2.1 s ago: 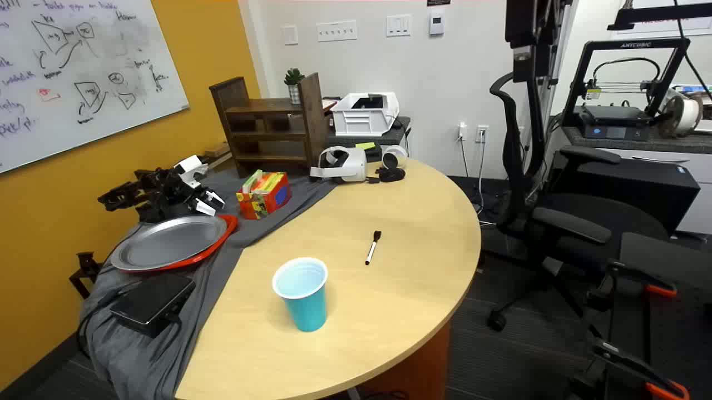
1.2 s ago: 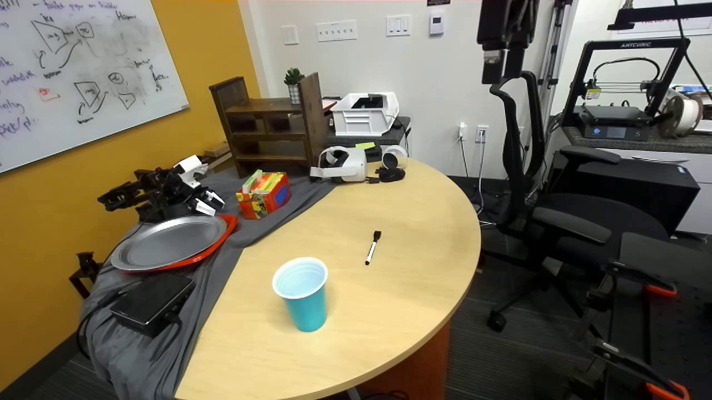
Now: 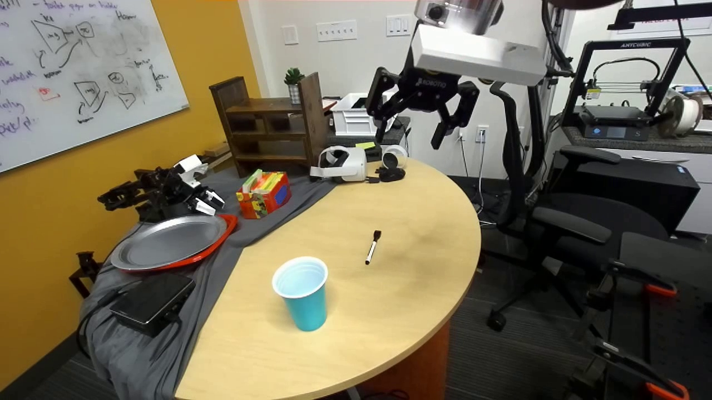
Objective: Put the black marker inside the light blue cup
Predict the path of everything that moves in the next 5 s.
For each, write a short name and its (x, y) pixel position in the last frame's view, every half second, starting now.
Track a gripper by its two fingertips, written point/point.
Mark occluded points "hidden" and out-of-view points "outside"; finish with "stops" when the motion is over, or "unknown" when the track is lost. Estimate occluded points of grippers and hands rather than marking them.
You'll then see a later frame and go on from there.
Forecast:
gripper: (430, 146)/(380, 140) (433, 175)/(384, 168) (418, 196)/(375, 187) (410, 207)/(369, 198) (399, 218)/(360, 209) (398, 228)/(360, 220) (399, 227)/(361, 220) (396, 230)/(360, 222) (389, 236)/(354, 228) (387, 243)/(354, 235) (385, 248)/(359, 242)

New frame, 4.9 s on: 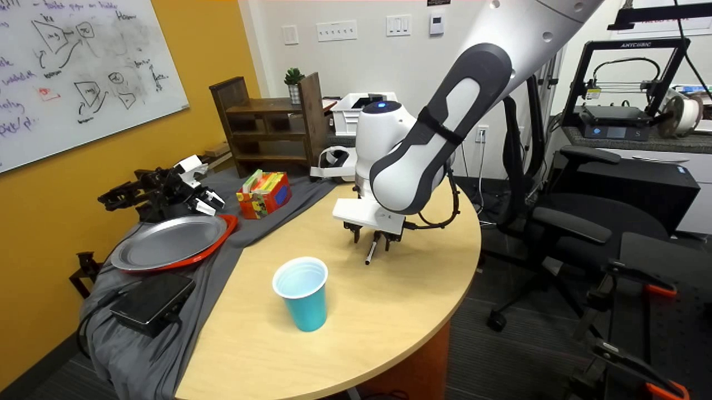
black and white marker: (373, 248) (373, 248) (372, 248) (370, 246) (366, 240) (357, 230) (350, 220) hidden hidden hidden hidden
gripper: (386, 247)/(358, 240) (385, 250)/(360, 245) (378, 250)/(366, 248) (373, 249)/(369, 248) (367, 241)/(363, 240) (358, 228)/(353, 228) (350, 216)/(346, 216) (341, 204)/(337, 204) (328, 193)/(323, 193) (319, 191)/(313, 192) (319, 197)/(313, 198)

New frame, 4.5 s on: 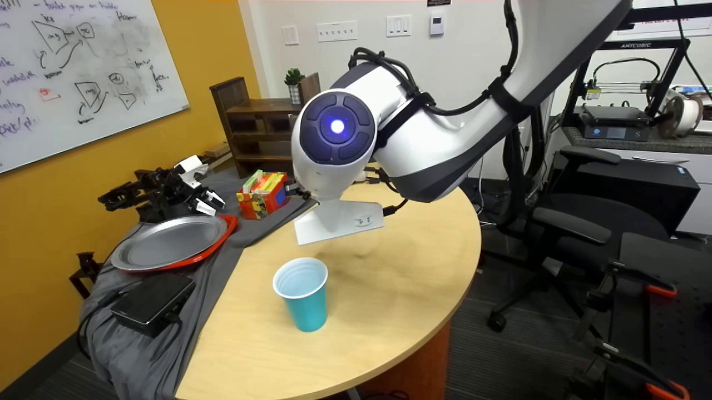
gripper: (319, 191)/(314, 192) (319, 196)/(313, 197) (320, 213)/(314, 215) (319, 230)/(313, 233) (315, 243)/(309, 246) (312, 248)/(307, 251) (301, 250)/(295, 253) (296, 255)/(290, 258) (298, 251)/(287, 257) (309, 248)/(272, 267) (314, 245)/(269, 266)

